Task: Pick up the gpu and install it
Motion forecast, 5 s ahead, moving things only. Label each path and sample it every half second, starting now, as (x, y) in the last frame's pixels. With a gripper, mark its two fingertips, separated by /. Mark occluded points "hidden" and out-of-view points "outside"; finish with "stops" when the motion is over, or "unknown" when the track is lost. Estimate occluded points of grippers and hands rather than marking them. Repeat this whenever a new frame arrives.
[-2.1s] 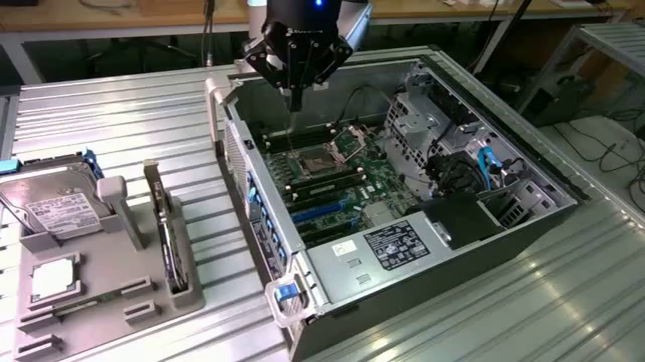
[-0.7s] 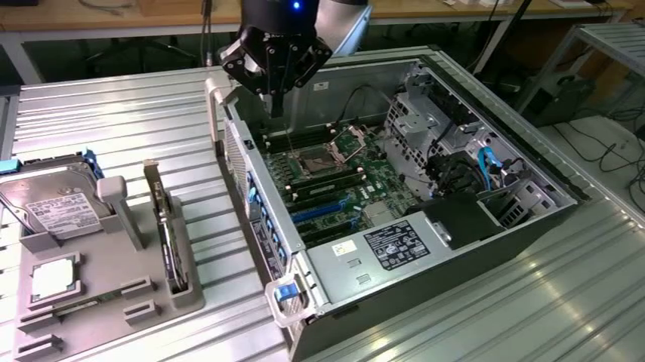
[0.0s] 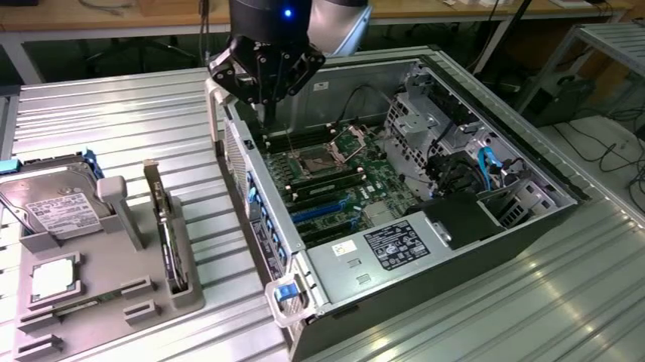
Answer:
gripper: (269, 121)/(268, 121) (252, 126)/(252, 126) (241, 135)/(241, 135) (231, 143)/(231, 143) (209, 153)/(208, 153) (189, 157)/(189, 157) (169, 159)/(169, 159) (149, 162)/(148, 162) (132, 162)/(131, 162) stops

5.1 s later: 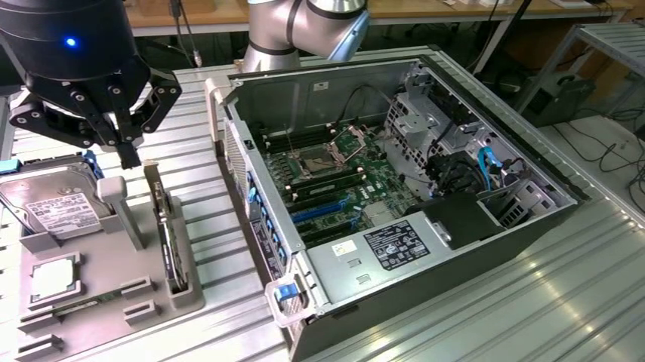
gripper: (132, 162)/(131, 162) (134, 162)/(129, 163) (148, 157)/(114, 167) (161, 158)/(103, 173) (170, 168)/(114, 182) (172, 175)/(118, 189) (174, 183)/(122, 197) (176, 189)/(125, 203) (178, 197)/(128, 210) (179, 201)/(131, 215) (181, 209)/(134, 223)

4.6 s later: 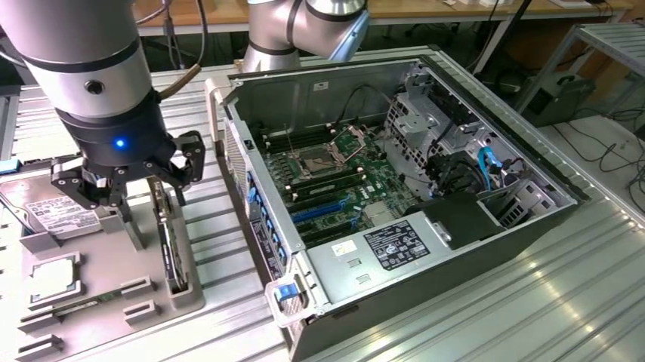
gripper: (180, 203)/(131, 217) (181, 210)/(134, 224) (183, 215)/(136, 229) (183, 217)/(137, 231) (186, 228)/(141, 242) (188, 235)/(145, 248) (190, 239)/(147, 252) (191, 242)/(148, 254) (187, 246)/(154, 254) (186, 246)/(156, 254) (184, 247)/(160, 253)

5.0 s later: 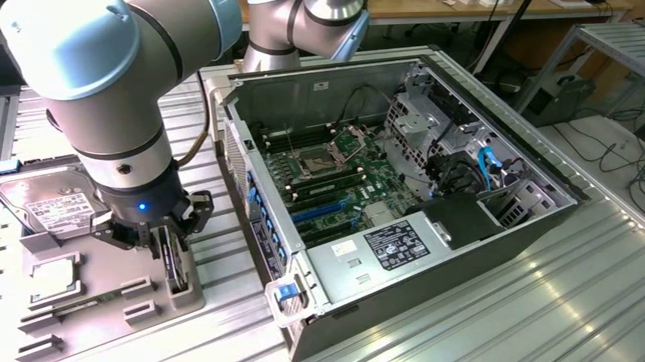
graphics card: (168, 234) (168, 234) (168, 234) (168, 234) (165, 226) (161, 217) (158, 209) (154, 200) (149, 187) (145, 175) (140, 162)
gripper: (184, 247)/(160, 253) (183, 247)/(165, 252) (181, 248)/(168, 251) (181, 248)/(168, 251) (181, 247)/(167, 251) (177, 234)/(162, 238) (172, 220)/(156, 224) (166, 203)/(149, 206) (159, 184)/(141, 188) (154, 166)/(134, 170) (150, 155)/(130, 158)

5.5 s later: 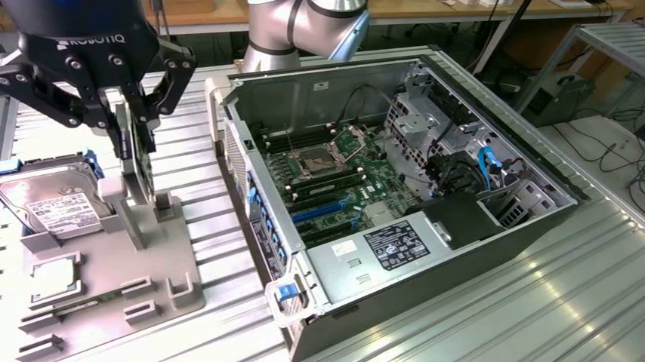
graphics card: (135, 150) (135, 144) (145, 139) (176, 134) (207, 129) (238, 124) (261, 119) (285, 115) (308, 111) (332, 106) (356, 101)
gripper: (148, 148)/(127, 151) (146, 142)/(124, 145) (157, 140)/(136, 143) (186, 135)/(166, 138) (209, 131)/(190, 134) (241, 125)/(223, 128) (259, 122)/(242, 125) (288, 118)/(273, 121) (313, 114)/(299, 117) (334, 111)/(321, 114) (356, 108)/(343, 110)

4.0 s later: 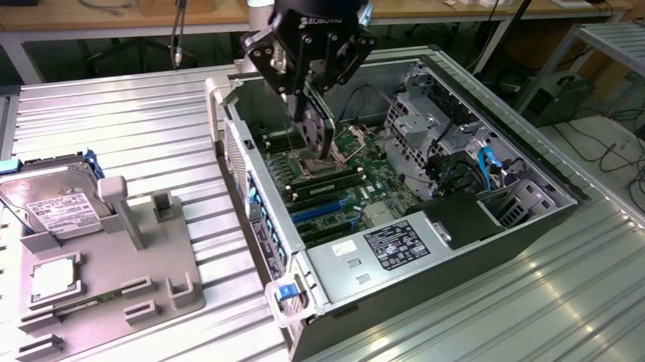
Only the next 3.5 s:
graphics card: (308, 111) (332, 106) (356, 101) (379, 97) (398, 94) stops
gripper: (313, 114)/(299, 117) (334, 111)/(321, 114) (356, 108)/(343, 110) (383, 103)/(371, 106) (403, 100)/(392, 102) stops

